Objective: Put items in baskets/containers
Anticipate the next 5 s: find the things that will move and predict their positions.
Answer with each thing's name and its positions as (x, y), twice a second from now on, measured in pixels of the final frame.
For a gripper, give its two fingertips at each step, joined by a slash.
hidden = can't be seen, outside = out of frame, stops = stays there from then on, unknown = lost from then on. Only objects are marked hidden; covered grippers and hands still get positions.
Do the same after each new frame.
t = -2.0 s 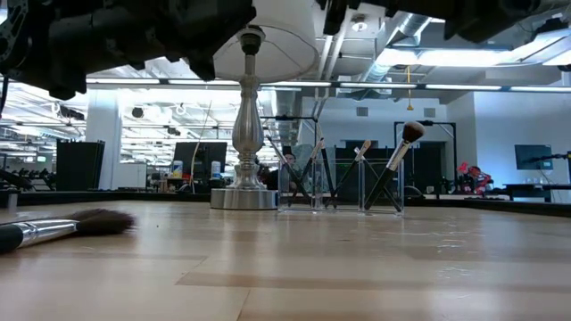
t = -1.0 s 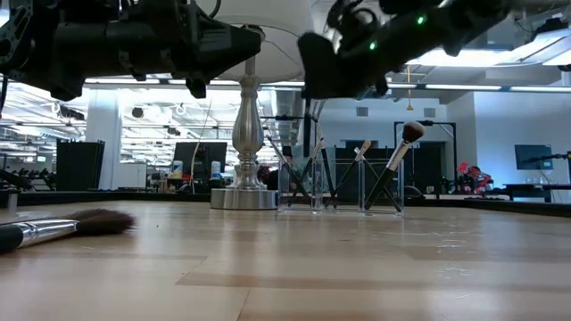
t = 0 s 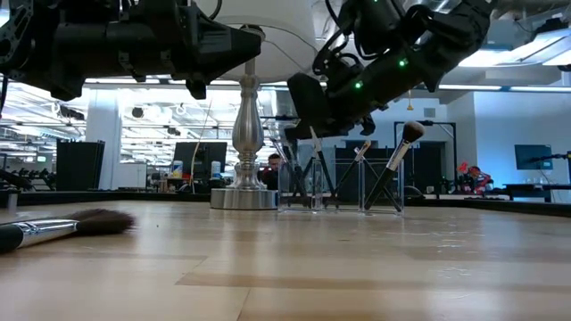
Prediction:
thin black makeup brush: (31, 221) (31, 221) (31, 221) (31, 221) (31, 221) (31, 221) (37, 218) (43, 214) (87, 210) (88, 213) (88, 214)
robot's left gripper: (261, 48)/(261, 42) (261, 70)/(261, 64) (249, 92)/(247, 84) (214, 90)/(215, 82) (114, 186)/(117, 182) (70, 213)/(72, 211) (92, 215)/(97, 214) (97, 224)/(97, 224) (158, 199)/(158, 199) (167, 194)/(167, 194) (146, 196)/(147, 197)
robot's right gripper: (293, 137)/(297, 138) (296, 65)/(301, 69) (292, 19)/(301, 34) (291, 15)/(300, 31) (289, 30)/(299, 42) (284, 32)/(291, 45) (284, 32)/(291, 44) (284, 32)/(291, 44) (281, 28)/(287, 42) (236, 93)/(243, 109) (218, 78)/(225, 95)

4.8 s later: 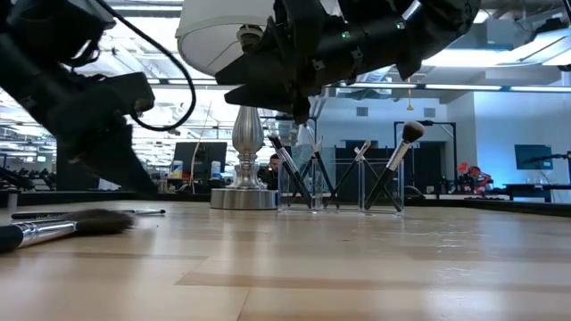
thin black makeup brush: (88, 214) (88, 214) (88, 214) (88, 214) (137, 132) hidden hidden hidden hidden hidden hidden
robot's left gripper: (156, 196)/(157, 195) (129, 205)/(130, 205) (132, 216)/(134, 216) (137, 225)/(137, 226) (165, 165)/(166, 164) outside outside stops
robot's right gripper: (218, 82)/(225, 99) (219, 83)/(226, 98) (221, 88)/(228, 102) (203, 50)/(209, 65) (213, 24)/(222, 41) (231, 34)/(239, 47) outside/(269, 1) outside outside outside outside

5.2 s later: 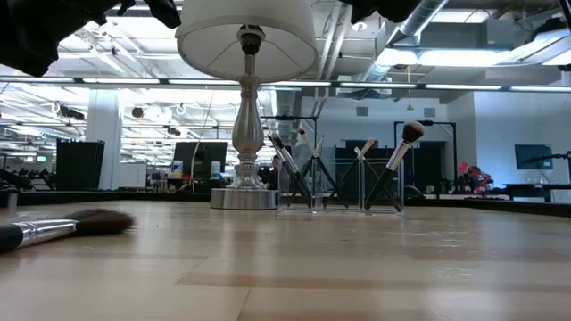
thin black makeup brush: hidden hidden (327, 58) (327, 113) (327, 157) (327, 169) stops
large fan makeup brush: (52, 229) (52, 229) (52, 229) (52, 229) (52, 229) (52, 229) (50, 230) (44, 231) (48, 229) (194, 219) (217, 216)
robot's left gripper: outside outside outside outside outside (196, 77)/(190, 65) (118, 143)/(100, 129) (100, 222)/(55, 209) (99, 232)/(89, 231) (188, 207)/(188, 207) (200, 205)/(200, 205)
robot's right gripper: outside outside (297, 10)/(297, 10) (319, 96)/(319, 96) (314, 129)/(318, 127) (277, 42)/(284, 46) outside/(268, 4) outside/(270, 9) (258, 5)/(263, 17) (212, 115)/(225, 121) (218, 195)/(237, 195)

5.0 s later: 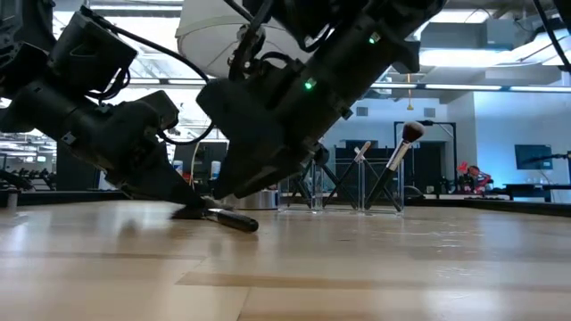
large fan makeup brush: (217, 216) (227, 216) (271, 178) (336, 113) (396, 63) (332, 37) (267, 9) (251, 5) (249, 5) (242, 3) (240, 2)
robot's left gripper: (200, 205)/(200, 205) (200, 204)/(200, 204) (208, 176)/(208, 173) (205, 121)/(204, 112) (206, 113)/(204, 103) (223, 66)/(221, 52) (239, 12)/outside outside outside outside outside
robot's right gripper: (218, 195)/(237, 195) (210, 223)/(234, 222) (234, 237)/(238, 236) (300, 46)/(303, 47) (382, 62)/(386, 62) (314, 3)/(316, 7) outside outside outside outside outside

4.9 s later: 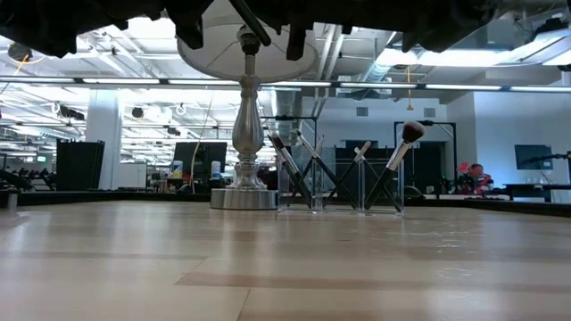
large fan makeup brush: (236, 2) (254, 1) (261, 1) (260, 0) (258, 0) (260, 0) (290, 38) (316, 80) (324, 121) (332, 159) (334, 167)
robot's left gripper: outside outside outside outside outside outside (273, 8)/(274, 5) (313, 71)/(315, 70) (324, 101)/(328, 101) (321, 100)/(332, 99) outside

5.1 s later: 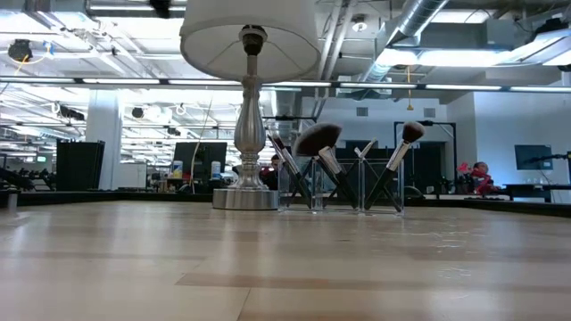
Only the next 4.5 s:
robot's left gripper: outside (154, 4)/(154, 4) (172, 65)/(172, 65) (168, 59)/(168, 59) (168, 52)/(168, 52) (168, 52)/(168, 52) (168, 52)/(168, 51) (161, 36)/(161, 35) (149, 16)/(148, 15) (150, 26)/(149, 25)
robot's right gripper: outside outside (398, 15)/(398, 15) (435, 26)/(435, 26) (463, 33)/(463, 33) (468, 29)/(468, 29) (460, 51)/(460, 51) stops

